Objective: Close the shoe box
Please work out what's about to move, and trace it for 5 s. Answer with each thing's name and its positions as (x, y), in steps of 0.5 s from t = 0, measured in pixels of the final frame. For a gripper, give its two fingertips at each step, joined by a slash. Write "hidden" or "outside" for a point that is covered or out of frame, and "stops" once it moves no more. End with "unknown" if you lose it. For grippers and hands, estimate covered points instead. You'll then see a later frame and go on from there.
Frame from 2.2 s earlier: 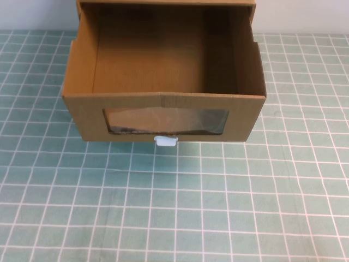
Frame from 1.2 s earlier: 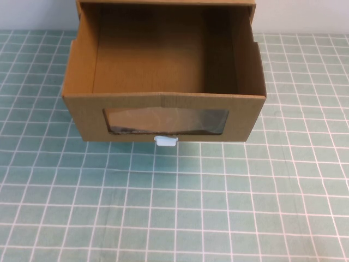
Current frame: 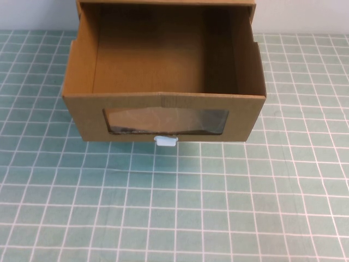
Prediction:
brown cardboard shoe box: (165, 68) (165, 68) (165, 68) (165, 68) (165, 68) (165, 67) (165, 65) (165, 63) (165, 62) (165, 59) (165, 59)
robot's right gripper: outside outside outside outside (301, 102)/(301, 102) (171, 184)/(171, 184) (152, 172)/(152, 172) (146, 130)/(146, 130) (138, 131)/(138, 131) (152, 159)/(152, 159) (171, 132)/(171, 132)

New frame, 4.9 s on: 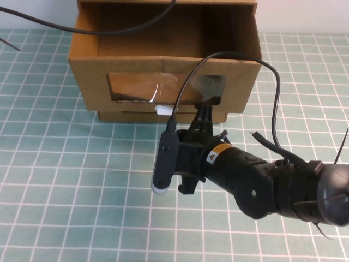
brown cardboard shoe box: (165, 59) (165, 60) (165, 60) (162, 61) (157, 62) stops
robot's left gripper: outside outside outside outside outside outside outside outside outside (17, 242)/(17, 242) outside
robot's right gripper: (169, 141)/(169, 141) (181, 104)/(181, 104) (176, 92)/(176, 92) (168, 88)/(168, 88) (153, 85)/(153, 85) (195, 54)/(195, 54) outside outside outside outside outside

